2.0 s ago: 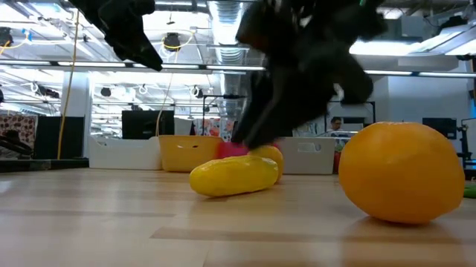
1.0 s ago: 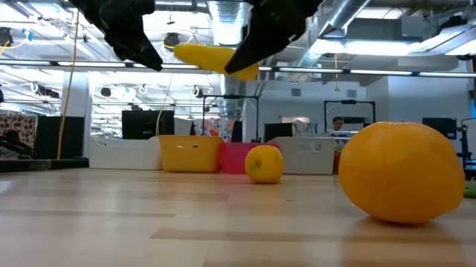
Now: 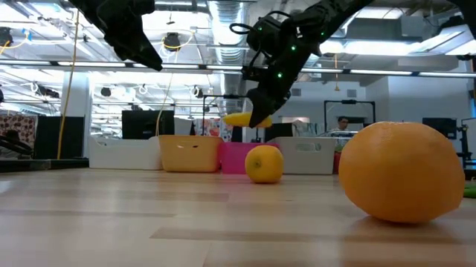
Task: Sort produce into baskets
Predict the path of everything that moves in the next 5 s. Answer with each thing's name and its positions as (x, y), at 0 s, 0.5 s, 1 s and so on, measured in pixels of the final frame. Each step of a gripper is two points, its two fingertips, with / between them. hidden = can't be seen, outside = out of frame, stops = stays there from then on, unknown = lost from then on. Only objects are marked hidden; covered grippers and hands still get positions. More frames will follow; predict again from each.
yellow lemon: (264, 164) (264, 164) (264, 164) (264, 164) (264, 164) (264, 164) (266, 164) (268, 164) (280, 141) (294, 120) (303, 119)
robot's left gripper: (161, 69)/(161, 64) (161, 69)/(161, 64) (161, 69)/(161, 64) (161, 69)/(161, 64) (159, 71)/(158, 66) (157, 72)/(155, 67) (157, 72)/(155, 68) stops
robot's right gripper: (251, 127)/(257, 124) (250, 124)/(258, 120) (243, 84)/(254, 87) (239, 73)/(265, 87) (252, 120)/(286, 126) (250, 141)/(286, 147) (252, 159)/(290, 164) (256, 160)/(288, 164) (264, 142)/(292, 143) (287, 114)/(304, 112) (299, 121)/(315, 117)

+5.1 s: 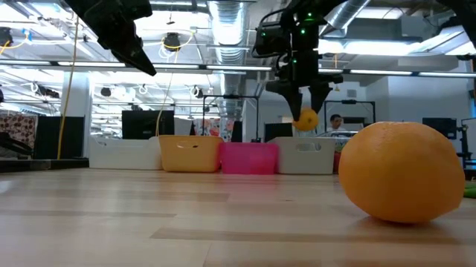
orange: (402, 173) (402, 173) (402, 173) (402, 173) (402, 173) (402, 173) (399, 173) (385, 172) (364, 162) (297, 116) (261, 103)
robot's left gripper: (155, 74)/(152, 70) (155, 74)/(152, 70) (155, 74)/(152, 70) (154, 74)/(152, 70) (154, 74)/(152, 70) (154, 74)/(153, 70) (154, 74)/(153, 70) (154, 74)/(153, 70) (154, 74)/(153, 70) (155, 73)/(154, 69) (168, 58)/(165, 51)
robot's right gripper: (300, 121)/(316, 117) (298, 122)/(319, 117) (295, 115)/(312, 114) (336, 78)/(323, 94) outside/(344, 51) (393, 45)/(335, 82) (422, 96)/(340, 117) (451, 139)/(354, 146) (442, 191)/(353, 184) (359, 125)/(308, 136) (273, 113)/(265, 105)

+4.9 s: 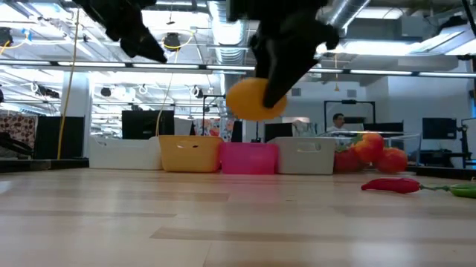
orange: (256, 99) (280, 121) (296, 125) (302, 135) (309, 146) (312, 153) hidden hidden hidden hidden hidden
robot's left gripper: (165, 62)/(163, 55) (168, 53)/(163, 45) (169, 50)/(164, 43) (156, 52)/(150, 44) (131, 55)/(125, 45) (132, 66)/(126, 57) stops
robot's right gripper: (270, 107)/(258, 101) (287, 126)/(286, 118) (302, 129)/(303, 122) (307, 130)/(307, 122) (314, 129)/(315, 119) (327, 105)/(329, 100) (341, 92)/(346, 90) (389, 147)/(391, 139) (404, 185)/(405, 171) (405, 198)/(407, 184) (406, 196)/(406, 192)

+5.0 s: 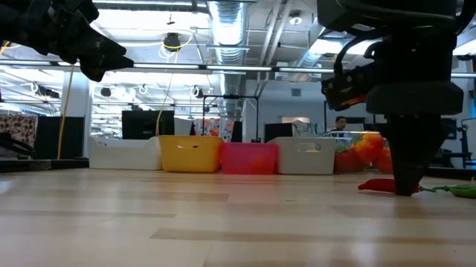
red chili pepper: (392, 185) (333, 168) (238, 111) (179, 73) (174, 63) (172, 59) (173, 60) (172, 64) (167, 78) (155, 101) (143, 120)
robot's left gripper: (132, 64)/(126, 53) (133, 61)/(125, 50) (154, 60)/(143, 47) (165, 60)/(151, 46) (183, 58)/(172, 44) (182, 54)/(175, 46) (178, 51)/(178, 50) (181, 54)/(180, 53) (190, 83)/(190, 83) (154, 93)/(154, 93) (145, 127)/(146, 129)
robot's right gripper: (406, 196)/(406, 192) (346, 176)/(348, 176) (204, 105)/(208, 109) (175, 72)/(178, 76) (170, 62)/(173, 67) (170, 62)/(173, 67) (170, 62)/(173, 67) (179, 67)/(190, 86) (245, 75)/(252, 90) (276, 76)/(280, 93) (284, 74)/(288, 91)

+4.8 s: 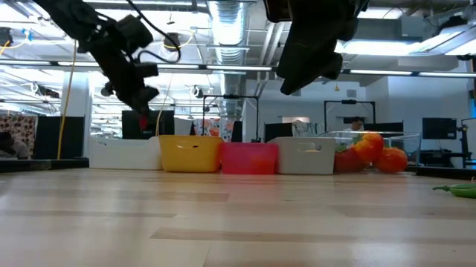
green chili pepper: (466, 191) (466, 191) (466, 191) (466, 191) (466, 191) (466, 191) (466, 191) (468, 191) (426, 174) (318, 132) (218, 53)
robot's left gripper: (147, 116)/(148, 116) (143, 131)/(148, 135) (164, 107)/(169, 108) (186, 89)/(188, 86) (193, 80)/(193, 77) (194, 78)/(193, 74) (193, 78)/(193, 74) (193, 78)/(193, 74) (194, 78)/(194, 74) (201, 56)/(197, 48) (201, 48)/(191, 36)
robot's right gripper: (280, 74)/(285, 91) (304, 78)/(307, 95) (401, 122)/(403, 126) (447, 161)/(451, 157) (465, 180)/(468, 176) (464, 181)/(465, 178) (457, 180)/(458, 177) (471, 199)/(472, 194) (468, 197)/(468, 195) (306, 131)/(308, 132) (201, 34)/(204, 36)

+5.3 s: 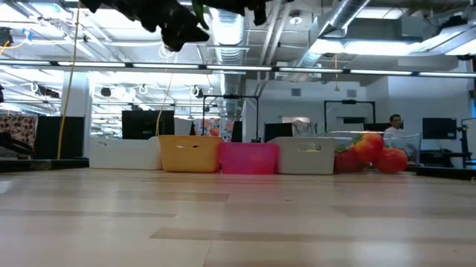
robot's left gripper: (207, 38)/(198, 24) (213, 21)/(208, 12) (211, 18)/(210, 16) (211, 17)/(211, 17) (207, 20)/(207, 19) (168, 78)/(168, 78) (141, 120)/(141, 120) (133, 141)/(134, 146) (141, 119)/(144, 124) (156, 104)/(159, 105) (160, 103)/(162, 103)
robot's right gripper: outside/(196, 1) outside outside outside outside (255, 20)/(263, 31) (269, 74)/(273, 85) (282, 77)/(281, 92) (370, 111)/(361, 122) outside/(466, 158) outside

